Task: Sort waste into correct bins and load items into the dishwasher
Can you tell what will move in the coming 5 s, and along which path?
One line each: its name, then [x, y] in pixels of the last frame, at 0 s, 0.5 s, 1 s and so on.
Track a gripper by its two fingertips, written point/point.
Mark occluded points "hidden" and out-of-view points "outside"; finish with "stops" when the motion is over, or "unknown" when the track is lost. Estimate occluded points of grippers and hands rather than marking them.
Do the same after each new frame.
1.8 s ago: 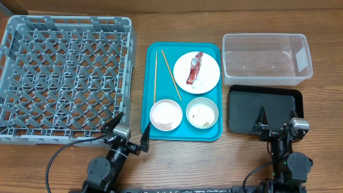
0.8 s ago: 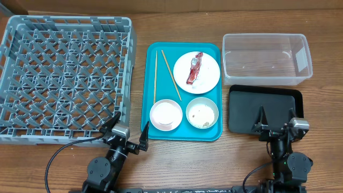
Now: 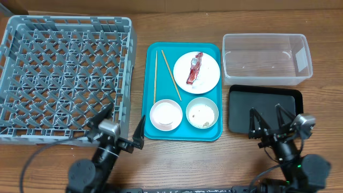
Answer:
white cup: [166, 114] [166, 114] [166, 114] [166, 114] [172, 101] [180, 85] [175, 82] [169, 80] [162, 78] [160, 75] [156, 74]
robot's left gripper: [113, 104]/[144, 115] [124, 78]/[155, 88] [131, 81]/[161, 85] [91, 87]/[125, 80] [91, 90]/[124, 83] [96, 81]/[127, 74] [142, 69]/[153, 68] [158, 70]/[159, 71] [164, 73]/[164, 74] stops
robot's right gripper: [252, 109]/[276, 105] [261, 79]/[285, 85] [204, 97]/[224, 98] [174, 113]/[185, 113] [179, 115]/[179, 115] [196, 84]/[196, 84] [194, 81]/[194, 81] [177, 75]/[177, 74] [169, 75]/[169, 75] [168, 68]/[168, 68] [174, 70]/[174, 56]

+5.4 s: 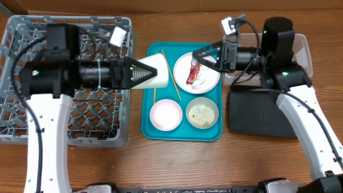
white cup: [150, 72] [125, 98] [100, 123] [107, 127] stops
red wrapper: [195, 68] [195, 68] [195, 68] [195, 68] [195, 68] [195, 68] hidden [191, 49] [223, 40] hidden hidden
robot's left gripper: [146, 73]/[154, 71] [84, 104]/[103, 95] [89, 126]/[106, 117] [88, 127]/[114, 112] [106, 94]/[131, 91] [98, 75]/[131, 77] [97, 80]/[131, 82] [101, 77]/[133, 78] [106, 76]/[136, 76] [109, 74]/[140, 74] [70, 92]/[111, 91]
robot's right gripper: [194, 56]/[199, 60] [185, 86]/[207, 93] [179, 96]/[204, 98] [179, 96]/[204, 98] [180, 88]/[202, 89] [182, 71]/[201, 72] [184, 78]/[195, 79] [191, 77]/[191, 77] [227, 53]/[227, 53] [238, 63]/[240, 63] [204, 71]/[219, 73]

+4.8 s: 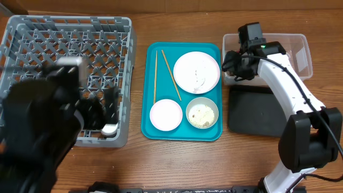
crumpled white napkin: [200, 78] [198, 79] hidden hidden hidden hidden hidden hidden hidden [257, 64] [257, 64]
wooden chopstick: [171, 75] [165, 77] [158, 78] stops
wooden chopstick: [155, 77] [152, 78] [148, 78] stops
clear plastic bin: [267, 59] [266, 63] [266, 63] [266, 63] [266, 63] [266, 63] [267, 63] [269, 63] [272, 63] stops
robot's right gripper: [222, 67]/[236, 71] [188, 73]/[203, 73] [196, 80]/[204, 80] [202, 71]/[202, 71] [235, 62]/[248, 66] [219, 66]/[219, 66] [216, 73]/[216, 73] [223, 77]/[223, 77] [224, 85]/[227, 85] [204, 105]/[210, 104] [193, 111]/[203, 109]

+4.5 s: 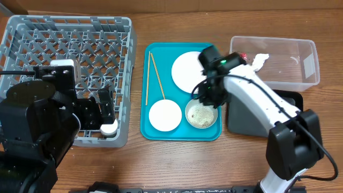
grey bowl: [201, 113] [203, 112] [205, 112] [206, 111] [213, 110] [228, 110] [242, 110] [251, 102] [253, 98] [258, 96] [254, 100]
rice leftovers: [202, 115] [203, 115] [204, 115] [206, 114] [213, 114] [231, 115] [248, 116] [258, 118] stops
robot's right gripper: [204, 105]/[210, 104] [193, 111]/[203, 109] [189, 120]/[195, 118] [193, 117]/[193, 117] [192, 109]/[192, 109] [216, 101]/[216, 101] [239, 105]/[239, 105] [255, 100]/[255, 100] [256, 94]/[256, 94] [266, 95]/[266, 95] [264, 94]/[264, 94]

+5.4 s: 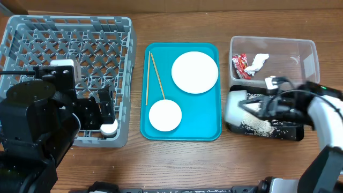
grey bowl: [236, 108] [212, 113] [210, 112] [208, 112] stops
robot's left gripper: [71, 90]/[111, 89] [71, 90]/[111, 89] [71, 90]/[111, 89] [71, 90]/[111, 89] [71, 90]/[111, 89] [71, 90]/[111, 89] [71, 90]/[111, 89] [71, 90]/[111, 89] [71, 90]/[111, 89] [71, 90]/[111, 89] [128, 78]/[158, 76]
robot's right gripper: [243, 104]/[243, 104] [203, 114]/[203, 114] [193, 114]/[201, 113] [190, 107]/[195, 106] [185, 95]/[212, 85] [225, 84]/[257, 75] [263, 104]/[298, 103] [262, 108]/[293, 110] stops

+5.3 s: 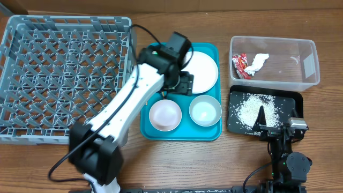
wooden chopstick: [158, 78] [158, 78] [158, 78] [158, 78] [145, 72] [116, 66] hidden hidden hidden hidden hidden
robot's left gripper: [166, 88]/[187, 90] [164, 84]/[183, 84] [151, 78]/[162, 76] [157, 84]/[160, 83] [155, 77]/[155, 77] [104, 63]/[104, 63] [110, 66]/[110, 66] [109, 75]/[123, 74] [129, 63]/[150, 64] [144, 78]/[155, 79] [142, 84]/[155, 85]

